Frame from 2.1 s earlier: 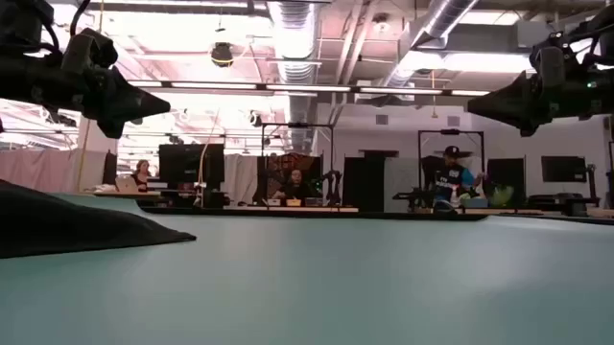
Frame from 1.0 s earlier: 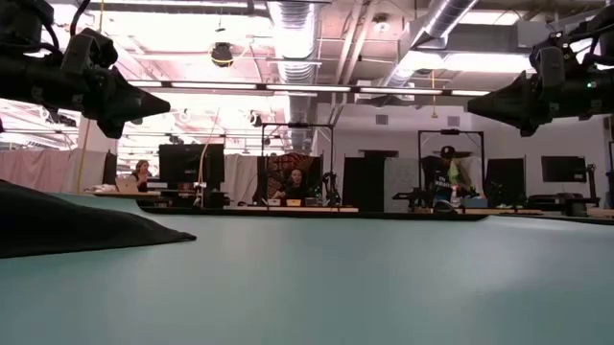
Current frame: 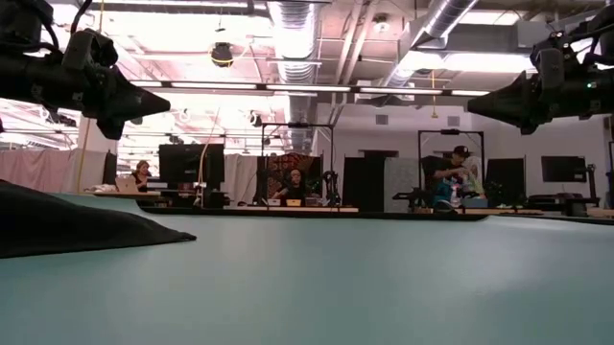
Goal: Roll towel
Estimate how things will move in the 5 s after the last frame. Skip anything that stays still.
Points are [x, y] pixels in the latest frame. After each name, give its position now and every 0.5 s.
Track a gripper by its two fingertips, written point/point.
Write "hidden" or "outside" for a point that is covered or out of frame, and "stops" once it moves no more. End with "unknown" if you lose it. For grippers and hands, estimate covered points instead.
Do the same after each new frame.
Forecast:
black towel: [62, 222] [62, 222] [62, 222] [64, 221] [68, 218] [71, 215] [106, 106] [242, 145] [242, 139] [324, 141] [375, 195]
left gripper: [171, 107]/[170, 103] [162, 44]/[160, 41] [169, 26]/[167, 22] [177, 45]/[176, 41] [177, 57]/[176, 53] [177, 69]/[176, 65] [183, 67]/[183, 62] [190, 73]/[191, 68] [165, 158]/[173, 151] [155, 174]/[177, 167] [180, 178]/[204, 171]
right gripper: [466, 108]/[467, 103] [460, 78]/[462, 72] [372, 67]/[375, 57] [287, 103]/[289, 91] [237, 162]/[237, 153] [187, 221]/[185, 214] outside outside outside outside outside

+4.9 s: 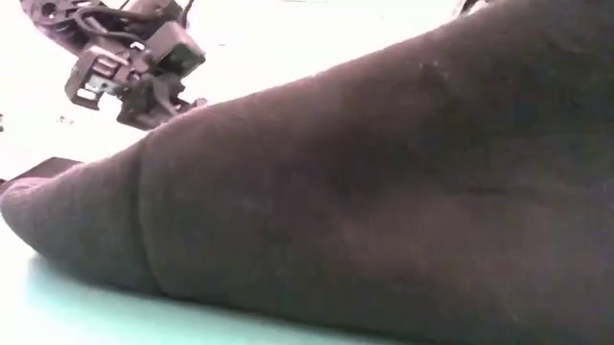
black towel: [376, 198] [369, 182] [374, 184] [378, 204] [384, 209] [382, 202] [368, 199] [339, 204] [277, 210] [219, 158] [247, 139]
left gripper: [173, 172]/[197, 165] [211, 201]/[232, 195] [206, 213]/[221, 208] [231, 144]/[235, 141] [259, 131]/[257, 130] [254, 200]/[270, 193] [260, 209]/[272, 204] [263, 186]/[272, 182] [272, 146]/[278, 143] [207, 34]/[212, 31] [221, 22]/[225, 18]
right gripper: outside outside outside outside [584, 20]/[575, 14] [576, 14]/[566, 10] outside outside [382, 119]/[374, 107] [343, 79]/[339, 71] [364, 49]/[360, 43]

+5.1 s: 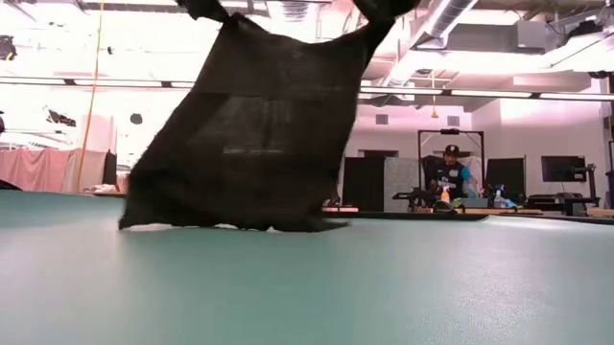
black towel: [255, 136] [286, 122] [343, 168] [381, 208] [394, 218] [421, 222] [425, 223] [406, 222] [387, 221] [375, 222] [379, 236]
left gripper: [226, 22]/[230, 18] [221, 23]/[225, 19] [193, 82]/[195, 80] [200, 137]/[203, 134] [205, 164]/[211, 158] [223, 201]/[230, 196] [218, 210]/[225, 206] [194, 190]/[199, 186] [169, 169]/[174, 166] [134, 179]/[140, 175] [101, 181]/[115, 178]
right gripper: [369, 44]/[366, 38] [372, 19]/[368, 14] [425, 66]/[421, 62] [455, 151]/[450, 145] [493, 205]/[488, 198] outside outside outside outside outside outside

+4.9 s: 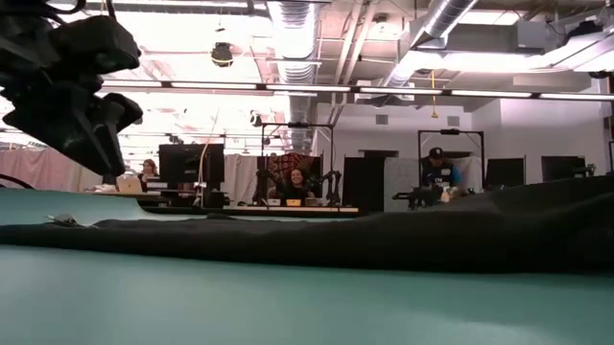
black towel: [379, 236] [379, 236] [379, 236] [379, 236] [373, 234] [350, 221] [347, 203] [335, 198] [333, 195] [334, 195] [338, 201]
left gripper: [111, 176]/[123, 173] [62, 201]/[85, 198] [68, 207]/[85, 204] [74, 214]/[85, 209] [82, 205]/[88, 200] [102, 137]/[107, 134] [142, 92]/[147, 88] [173, 89]/[177, 86] [187, 97]/[191, 96] [204, 111]/[208, 111] [216, 125]/[220, 125]
right gripper: outside outside outside outside outside [569, 150]/[564, 141] [505, 129]/[499, 121] [467, 123]/[462, 116] [444, 122]/[439, 116] [429, 127]/[424, 122] [433, 146]/[427, 142]

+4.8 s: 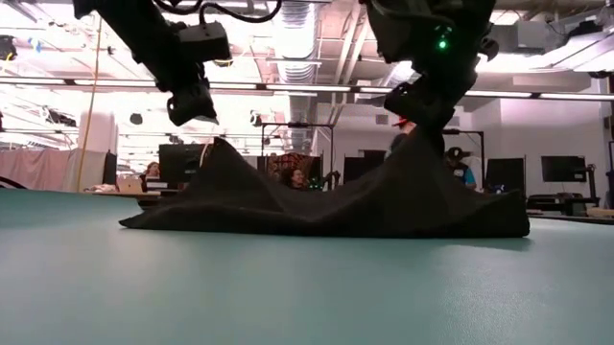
black towel: [336, 199] [341, 204] [341, 208] [323, 213] [332, 218] [337, 220] [338, 220] [339, 221] [381, 209] [431, 230] [436, 252]
left gripper: [214, 122]/[218, 122] [219, 131]/[223, 130] [222, 140]/[226, 138] [218, 150]/[222, 148] [213, 159]/[217, 156] [201, 169]/[208, 169] [200, 169]/[211, 170] [199, 169]/[210, 168] [201, 152]/[209, 149] [208, 100]/[214, 94] [221, 154]/[229, 147]
right gripper: [427, 141]/[421, 136] [442, 154]/[436, 150] [454, 163]/[447, 159] [457, 145]/[450, 142] [497, 103]/[492, 99] [522, 172]/[509, 152] [528, 220]/[507, 197] [530, 240]/[512, 224] [519, 178]/[512, 171] [437, 87]/[428, 80] [356, 138]/[349, 132]

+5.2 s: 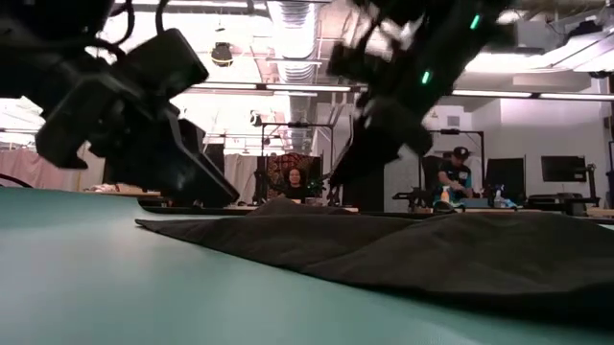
black towel: [436, 252] [436, 252] [436, 252] [435, 253] [434, 254] [433, 255] [432, 256] [413, 251] [353, 213] [330, 225] [307, 238]
left gripper: [230, 205]/[239, 196] [220, 223]/[228, 215] [209, 238]/[218, 228] [209, 235]/[218, 226] [205, 196]/[213, 188] [202, 157]/[208, 149] [194, 127]/[201, 118] [186, 137]/[193, 129] [187, 103]/[194, 93] [127, 110]/[135, 101] [68, 117]/[77, 110]
right gripper: [334, 186]/[329, 181] [331, 211]/[326, 205] [329, 220]/[324, 215] [363, 217]/[358, 211] [415, 234]/[406, 225] [467, 252]/[455, 238] [500, 274]/[485, 257] [422, 285]/[413, 266] [240, 136]/[233, 128] [188, 118]/[177, 106] [137, 100]/[121, 83]

